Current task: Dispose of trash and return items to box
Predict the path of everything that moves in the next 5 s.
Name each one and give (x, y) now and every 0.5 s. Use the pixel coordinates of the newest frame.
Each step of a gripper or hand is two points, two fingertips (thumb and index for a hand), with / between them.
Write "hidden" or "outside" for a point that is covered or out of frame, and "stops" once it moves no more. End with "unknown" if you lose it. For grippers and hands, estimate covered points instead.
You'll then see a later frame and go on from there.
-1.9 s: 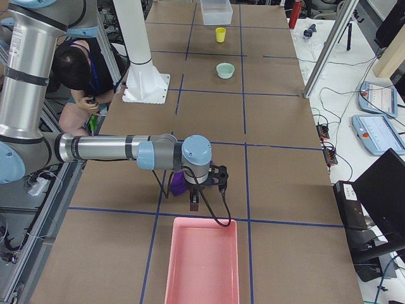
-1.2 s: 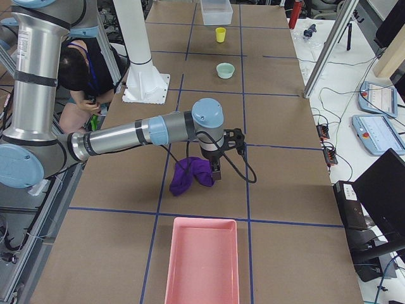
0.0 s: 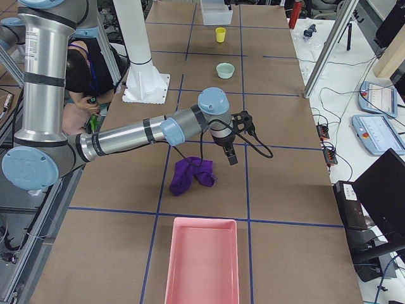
yellow cup: (220, 35) (220, 35) (220, 35) (218, 32) (216, 30) (216, 22) (217, 11) (217, 3) (215, 8) (213, 13) (212, 15)
robot's left gripper: (236, 8)/(230, 13) (229, 19)/(227, 23) (225, 28)/(223, 31) (222, 32)/(222, 33) (220, 30)/(220, 30) (219, 16)/(218, 16) (221, 0)/(220, 1) outside/(220, 0) (218, 5)/(218, 5) (216, 11)/(215, 11) (217, 11)/(213, 13)
robot's right gripper: (226, 144)/(233, 162) (225, 146)/(231, 164) (224, 146)/(231, 165) (223, 148)/(229, 167) (222, 148)/(228, 167) stops

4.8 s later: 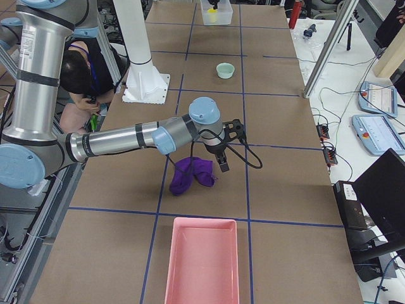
purple cloth: (191, 175) (191, 175) (191, 175) (191, 175) (191, 174) (191, 174) (192, 173) (196, 179) (202, 188) (208, 196) (203, 227)
robot's left gripper: (215, 12)/(214, 12) (221, 8)/(213, 11) (226, 4)/(218, 8) (227, 3)/(219, 7) stops
robot's right gripper: (219, 150)/(226, 169) (220, 147)/(228, 165) (216, 133)/(224, 149) (201, 153)/(207, 167) (195, 162)/(201, 173) (194, 163)/(199, 171) (197, 165)/(198, 165) (205, 167)/(205, 168) (210, 176)/(210, 177) (212, 187)/(212, 187) (206, 221)/(207, 222)

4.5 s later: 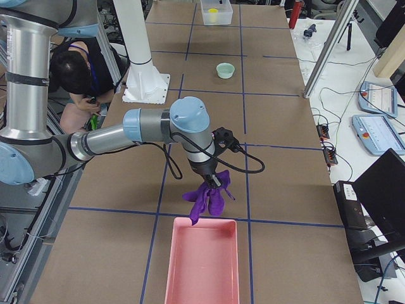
purple cloth: (208, 196) (203, 227) (198, 255) stops
pale green bowl: (225, 70) (225, 70) (225, 70) (225, 70) (225, 70) (225, 70) (225, 70) (225, 70) (223, 70) (223, 65) (227, 45)
hand on the left: (96, 105)/(99, 113) (96, 105)/(99, 113) (96, 105)/(99, 113) (98, 107)/(98, 114) (99, 108)/(97, 114) (101, 109)/(98, 115) (99, 110)/(96, 116) (98, 111)/(94, 117) (98, 112)/(95, 118) (97, 113)/(93, 120) (90, 114)/(86, 120)
hand on the right: (90, 99)/(87, 103) (90, 99)/(87, 103) (91, 99)/(87, 103) (93, 102)/(92, 107) (95, 106)/(97, 111) (98, 107)/(101, 113) (95, 107)/(99, 113) (94, 108)/(97, 113) (94, 109)/(96, 115) (92, 111)/(94, 116) (86, 112)/(88, 119)
robot's left gripper: (229, 2)/(221, 7) (229, 2)/(221, 6) (230, 1)/(222, 6) (231, 1)/(224, 5) (229, 12)/(224, 16) (224, 35)/(223, 38) (220, 54)/(221, 58) (221, 62)/(222, 65) (221, 66)/(221, 68) (221, 65)/(221, 66) (228, 46)/(228, 47)
robot's right gripper: (212, 187)/(212, 187) (206, 221)/(207, 222) (198, 225)/(205, 235) (209, 202)/(222, 223) (215, 195)/(227, 215) stops

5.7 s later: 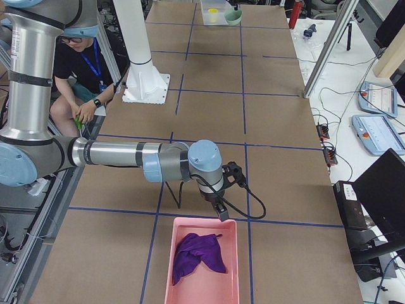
pale green bowl: (233, 16) hidden hidden hidden (213, 2) (214, 5) (214, 8) stops
hand on the left: (80, 115)/(76, 121) (80, 119)/(77, 125) (80, 124)/(78, 129) (81, 126)/(79, 131) stops
hand on the right: (77, 114)/(79, 122) (75, 117)/(77, 125) (72, 120)/(76, 127) (73, 122)/(77, 130) (75, 123)/(79, 132) stops
robot's left gripper: (236, 12)/(236, 12) outside outside outside outside (216, 1)/(216, 1) outside/(217, 1) outside outside outside outside
robot's right gripper: (212, 197)/(223, 217) (212, 197)/(223, 217) (213, 196)/(224, 216) (213, 196)/(225, 216) (213, 196)/(224, 216) (213, 196)/(225, 216) (214, 195)/(224, 216) (215, 190)/(222, 211) (208, 191)/(214, 213) (198, 190)/(202, 212) (196, 189)/(200, 211)

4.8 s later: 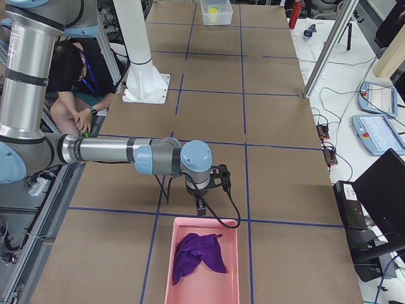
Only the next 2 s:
hand on the left: (84, 128)/(82, 134) (83, 125)/(81, 131) (83, 123)/(79, 129) stops
hand on the right: (76, 122)/(80, 131) (76, 120)/(80, 130) (75, 118)/(80, 128) (74, 110)/(77, 119) (70, 84)/(63, 89)

